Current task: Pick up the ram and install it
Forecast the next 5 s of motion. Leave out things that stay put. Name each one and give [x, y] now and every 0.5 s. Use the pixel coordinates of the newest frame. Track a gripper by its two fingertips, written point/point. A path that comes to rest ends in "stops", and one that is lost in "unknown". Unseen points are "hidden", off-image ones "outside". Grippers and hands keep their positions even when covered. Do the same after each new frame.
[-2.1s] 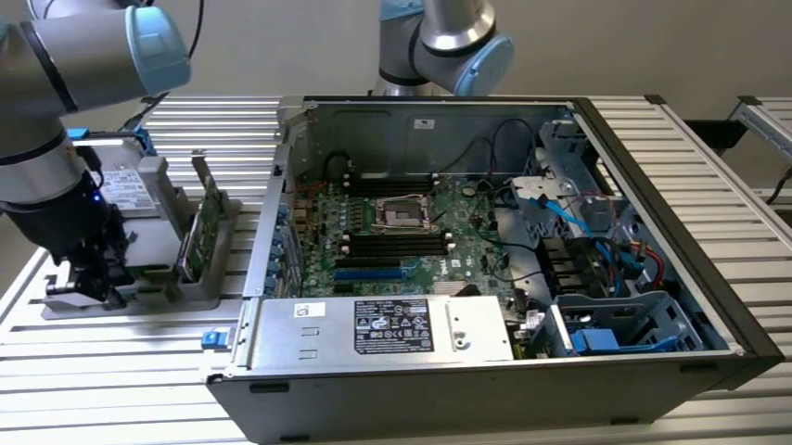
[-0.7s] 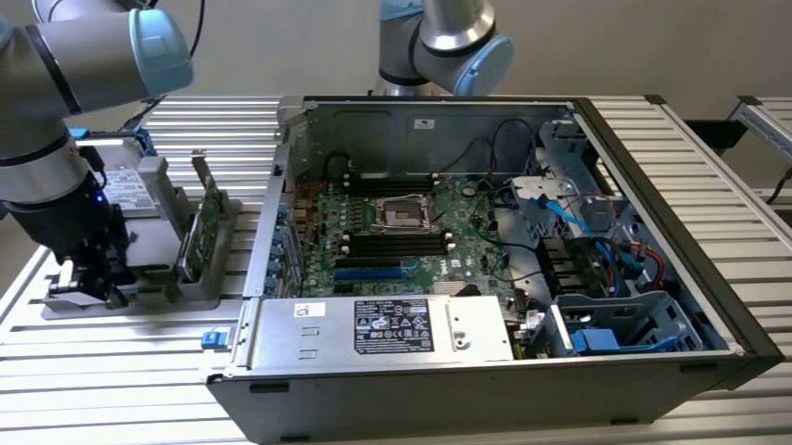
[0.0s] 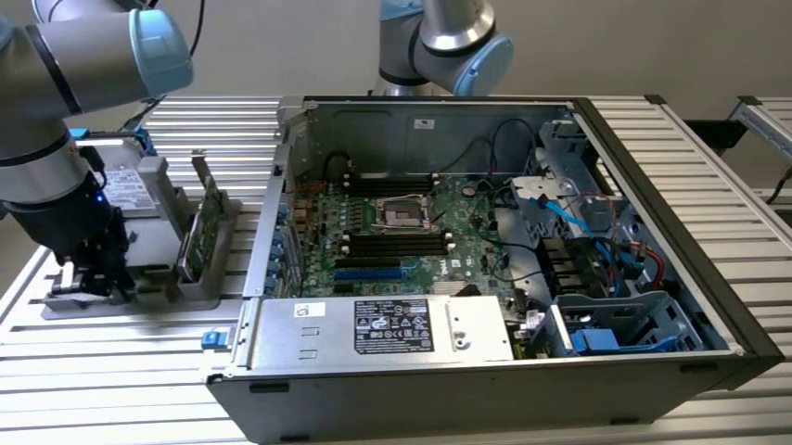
green RAM stick: [110, 295] [110, 295] [110, 295] [110, 295] [110, 295] [109, 292] [107, 288] [106, 285] [103, 279] [98, 270] [93, 261]
gripper: [124, 286]/[117, 304] [121, 293]/[120, 297] [121, 294]/[120, 296] [121, 294]/[120, 296] [121, 294]/[120, 296] [120, 292]/[119, 294] [118, 289]/[117, 291] [115, 285]/[114, 287] [112, 279]/[111, 281] [107, 271]/[106, 273] [101, 260]/[99, 262]

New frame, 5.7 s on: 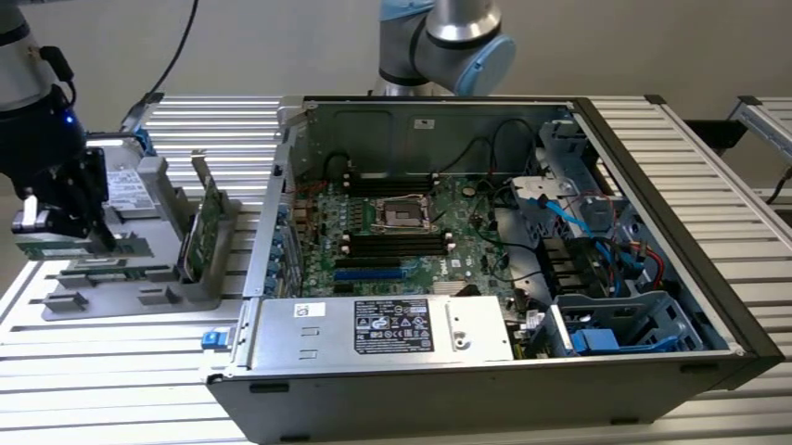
green RAM stick: [85, 248] [101, 240] [119, 230] [132, 218] [145, 206] [159, 193] [178, 181] [198, 170] [220, 160] [244, 154] [268, 151]
gripper: [102, 246]/[101, 248] [118, 237]/[117, 239] [136, 227]/[135, 229] [152, 216]/[151, 218] [163, 203]/[162, 205] [179, 189]/[178, 192] [198, 177]/[197, 179] [219, 165]/[218, 167] [241, 156]/[241, 159] [265, 150]/[265, 153] [288, 147]/[288, 149]

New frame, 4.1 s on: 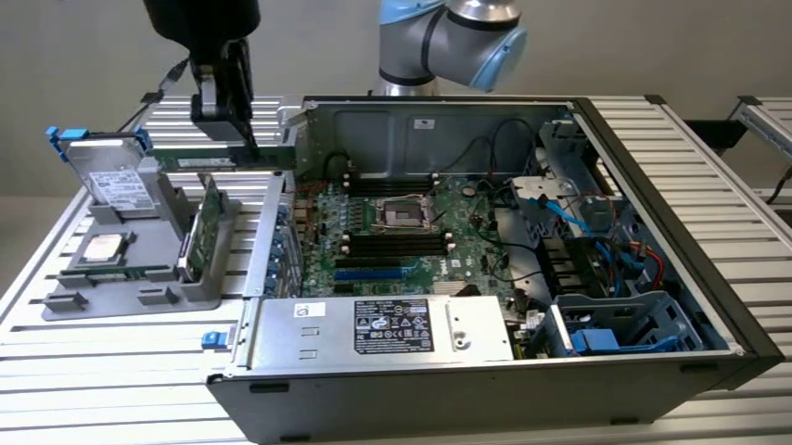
green RAM stick: [224, 158] [249, 153] [273, 151] [297, 150] [320, 150] [343, 150] [364, 153] [381, 155] [387, 156] [392, 158] [398, 160]
gripper: [246, 155]/[245, 157] [269, 150]/[269, 152] [293, 147]/[293, 149] [316, 145]/[317, 147] [339, 144]/[339, 146] [362, 146]/[362, 148] [384, 149]/[384, 151] [403, 151]/[404, 153] [415, 153]/[415, 155] stops

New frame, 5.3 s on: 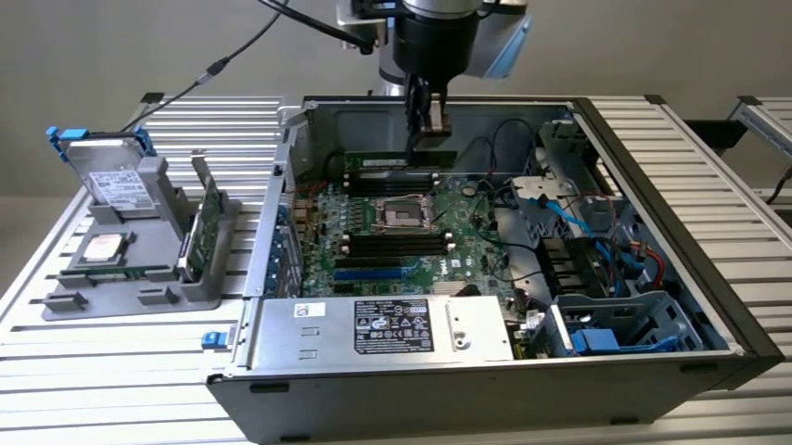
green RAM stick: [401, 161] [400, 163] [400, 166] [400, 166] [400, 164] [400, 164] [400, 164] [400, 164] [399, 172] [399, 179] [399, 186]
gripper: [415, 157]/[416, 158] [414, 159]/[415, 161] [414, 162]/[415, 164] [414, 164]/[414, 166] [413, 162]/[414, 164] [413, 162]/[414, 163] [413, 162]/[414, 163] [413, 162]/[414, 163] [412, 167]/[413, 168] [411, 172]/[412, 174] [410, 181]/[410, 183]

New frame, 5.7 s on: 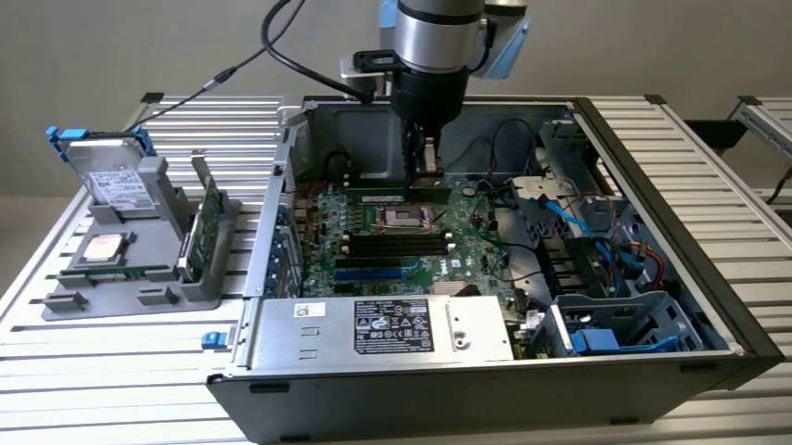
green RAM stick: [398, 197] [399, 202] [400, 208] [400, 214] [401, 220] [400, 225] [399, 230] stops
gripper: [412, 194]/[412, 195] [412, 200]/[413, 202] [413, 206]/[414, 208] [414, 212]/[414, 213] [413, 216]/[414, 218] [413, 221]/[413, 223] [411, 227]/[411, 229] stops

